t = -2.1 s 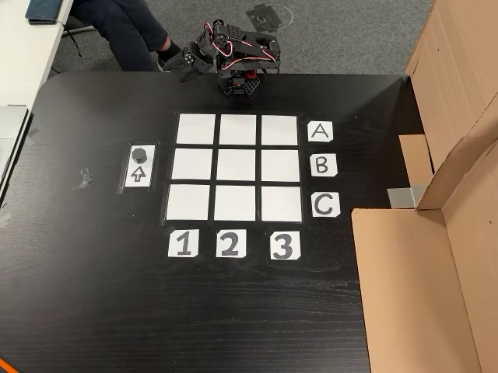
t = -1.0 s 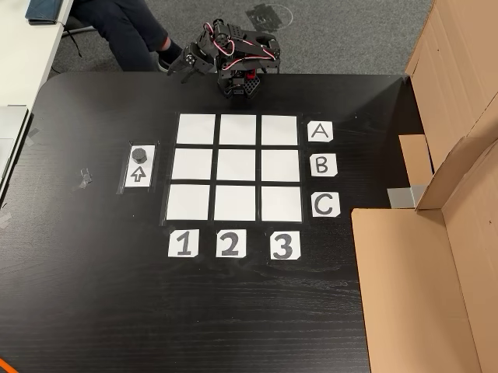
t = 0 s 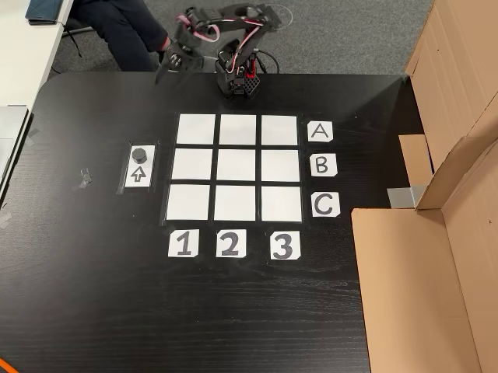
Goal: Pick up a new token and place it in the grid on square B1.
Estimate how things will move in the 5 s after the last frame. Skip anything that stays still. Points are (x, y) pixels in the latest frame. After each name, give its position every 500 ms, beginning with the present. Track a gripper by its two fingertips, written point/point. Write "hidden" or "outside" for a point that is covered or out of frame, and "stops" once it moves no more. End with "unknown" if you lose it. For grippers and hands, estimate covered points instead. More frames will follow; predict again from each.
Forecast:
dark grey octagonal token: (139, 155) (139, 155) (139, 155) (139, 155) (139, 155) (139, 155) (139, 155) (139, 155) (142, 154) (142, 152) (137, 143)
gripper: (173, 91)/(160, 88) (165, 108)/(151, 111) (155, 126)/(141, 130) (148, 139)/(132, 143) (147, 146)/(129, 152) (148, 149)/(128, 156) (147, 153)/(127, 159) (150, 155)/(135, 161) (149, 155)/(139, 159) (149, 155)/(140, 158) (142, 147)/(131, 148)

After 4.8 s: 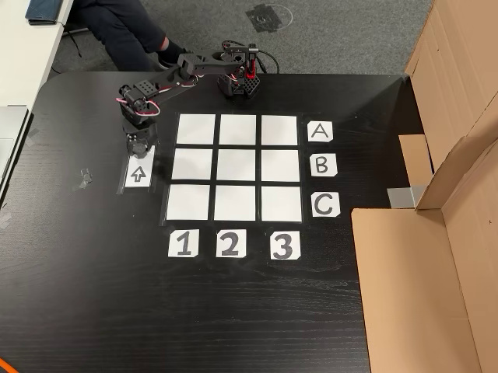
dark grey octagonal token: (140, 150) (133, 132) (153, 121) (174, 130) (184, 144) (186, 153) (191, 158) stops
gripper: (146, 153)/(136, 155) (139, 137)/(129, 139) (160, 125)/(149, 127) (184, 130)/(175, 135) (193, 143)/(185, 149) (193, 151)/(185, 157) (199, 156)/(192, 162) (199, 158)/(192, 164) (199, 159)/(189, 168) (199, 159)/(185, 172) (202, 152)/(188, 164)

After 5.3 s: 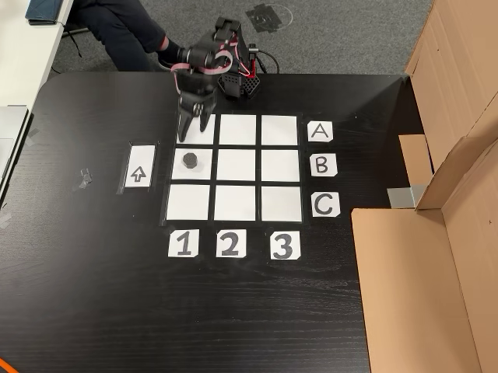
gripper: (201, 135)/(186, 145) (189, 99)/(171, 101) (176, 74)/(156, 68) (171, 51)/(153, 39) (165, 57)/(150, 43) (174, 72)/(159, 60) (178, 75)/(169, 68) (179, 75)/(173, 71) (179, 75)/(176, 73) stops

